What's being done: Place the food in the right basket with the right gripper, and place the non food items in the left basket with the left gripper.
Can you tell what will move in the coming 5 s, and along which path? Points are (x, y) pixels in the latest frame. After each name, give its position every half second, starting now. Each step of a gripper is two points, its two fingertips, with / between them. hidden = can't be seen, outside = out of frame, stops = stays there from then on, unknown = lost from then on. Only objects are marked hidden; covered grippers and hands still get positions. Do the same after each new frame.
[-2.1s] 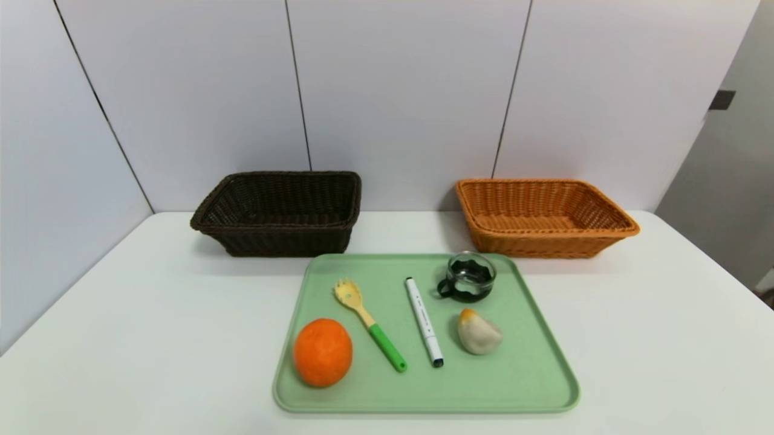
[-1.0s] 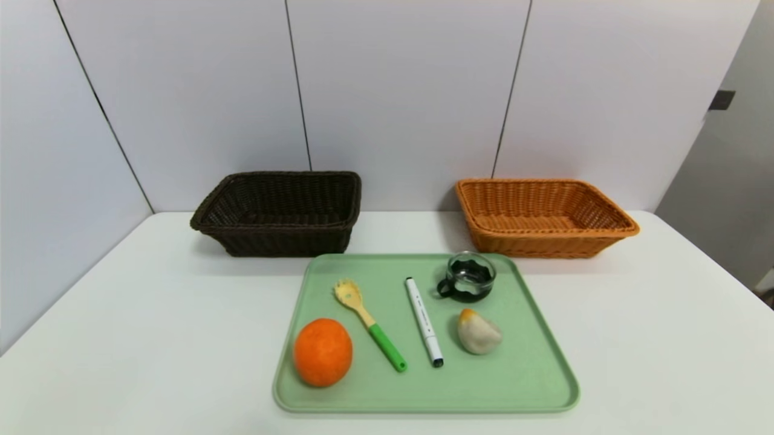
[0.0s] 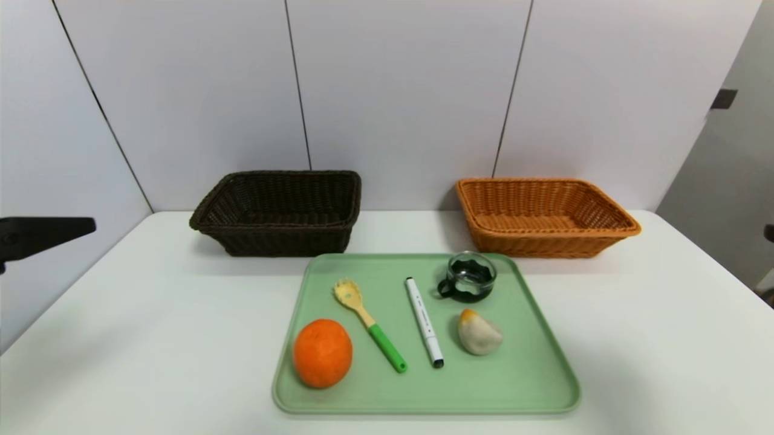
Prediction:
robot's left gripper: (7, 236)/(93, 223) (155, 217)/(224, 217) (239, 261)/(307, 264) (267, 277)/(335, 287) (265, 279)/(333, 290) (259, 276)/(328, 286) (276, 255)/(345, 263) (292, 256)/(361, 267) (264, 257)/(335, 266) (188, 252)/(263, 252) (120, 262)/(202, 255)
robot's right gripper: (760, 236)/outside (645, 225)/(703, 210) (586, 236)/(636, 217) (572, 240)/(621, 222) (561, 236)/(609, 219) (556, 236)/(604, 218) (557, 233)/(605, 216) (557, 234)/(605, 217) (526, 251)/(571, 232) (476, 266)/(518, 237) (400, 272)/(443, 236)

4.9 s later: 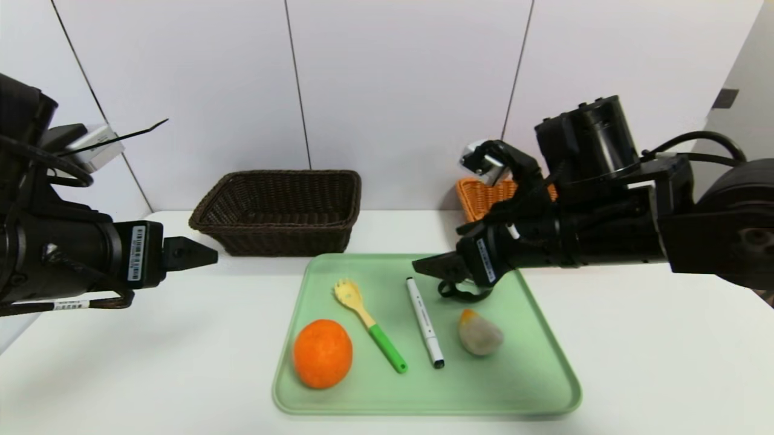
orange: (322, 353) (322, 353) (322, 353) (322, 353) (322, 353) (322, 353) (324, 340) (327, 324) (330, 308) (389, 260) (458, 207)
robot's left gripper: (132, 261)/(213, 255) (105, 267)/(189, 257) (102, 275)/(186, 265) (103, 278)/(187, 269) stops
robot's right gripper: (421, 266)/(463, 233) (346, 291)/(391, 247) (305, 340)/(354, 282) (293, 369)/(343, 306) (294, 380)/(342, 317) (295, 388)/(341, 325) (303, 380)/(336, 334) (306, 376)/(336, 335) (309, 339)/(341, 302) (361, 211)/(396, 189) (446, 157)/(478, 144)

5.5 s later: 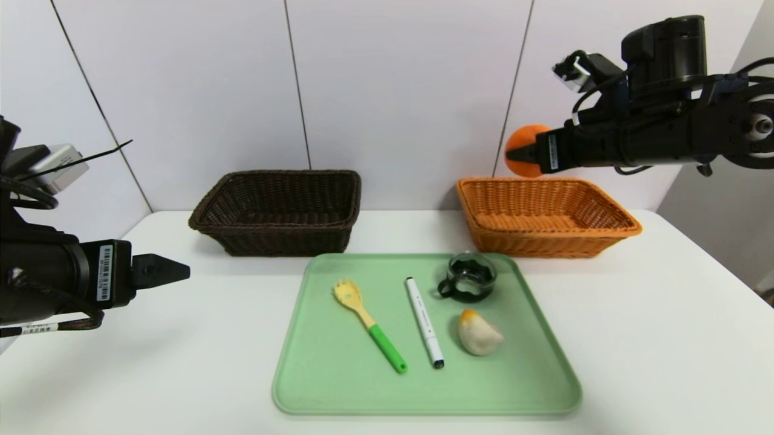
orange: (531, 151) (535, 172) (539, 192) (539, 206) stops
robot's left gripper: (100, 281)/(185, 270) (99, 280)/(183, 270) (97, 280)/(182, 269) (96, 281)/(181, 270) (95, 280)/(180, 270) (94, 280)/(179, 269) (94, 277)/(179, 266) (146, 251)/(223, 242) (236, 271)/(306, 273) (296, 287)/(364, 287) (329, 288)/(393, 292)
robot's right gripper: (516, 155)/(547, 146) (534, 184)/(563, 177) (534, 196)/(561, 191) (528, 207)/(555, 201) (525, 209)/(560, 201) (535, 173)/(577, 165) (565, 138)/(616, 127) (610, 167)/(668, 149) (633, 207)/(689, 180) (607, 232)/(658, 199) (605, 238)/(655, 205)

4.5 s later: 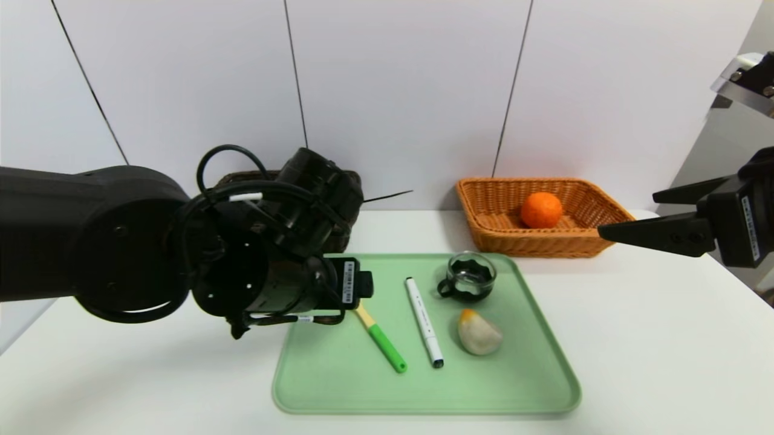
robot's left gripper: (300, 287)/(367, 287) (330, 289)/(393, 293) (324, 287)/(387, 302) (349, 255)/(396, 298) (378, 254)/(389, 314) (386, 291)/(377, 354) (385, 303)/(375, 364) (385, 304)/(376, 364) (382, 303)/(374, 361) stops
robot's right gripper: (607, 233)/(657, 200) (605, 239)/(655, 206) (605, 245)/(655, 212) (605, 253)/(654, 219) (607, 266)/(656, 232) (613, 283)/(662, 247) (614, 286)/(663, 251) stops

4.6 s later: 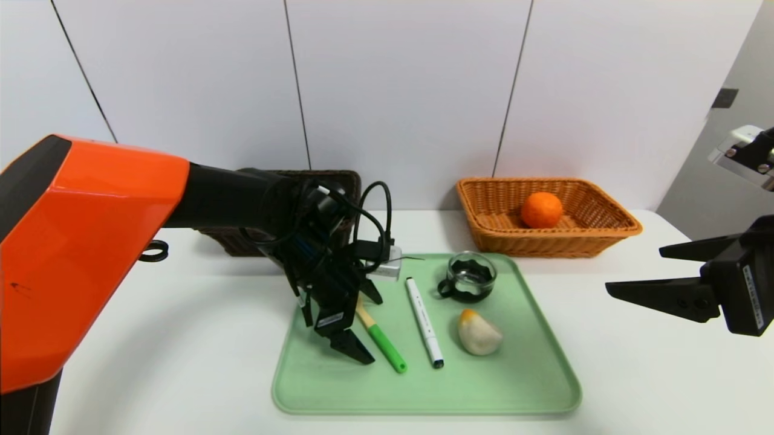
green-handled pasta fork: (368, 323) (365, 323) (363, 324) (360, 318) (330, 278) (298, 212) (269, 186) (264, 192) (265, 195) (269, 203) (272, 214)
robot's left gripper: (380, 302)/(373, 357) (379, 308)/(374, 352) (377, 327)/(376, 331) (375, 322)/(375, 325) (349, 280)/(349, 284) (322, 203)/(324, 205) (286, 176)/(288, 178) (279, 187)/(280, 189) (280, 193)/(281, 195) (282, 198)/(284, 200) (281, 196)/(288, 208)

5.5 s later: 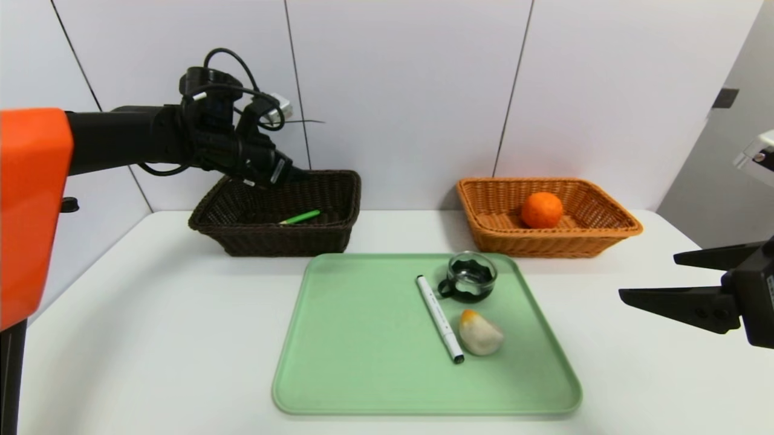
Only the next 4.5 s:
white marker pen: (439, 319) (439, 319) (439, 319) (439, 319) (439, 319) (439, 319) (439, 319) (439, 319) (439, 319) (420, 319)
robot's left gripper: (284, 159)/(309, 177) (321, 160)/(366, 168) (347, 201)/(411, 205) (360, 251)/(430, 255) (371, 285)/(438, 289) (378, 299)/(442, 304) (388, 299)/(450, 303) (390, 303)/(450, 308) (396, 307)/(442, 312) (409, 310)/(424, 311)

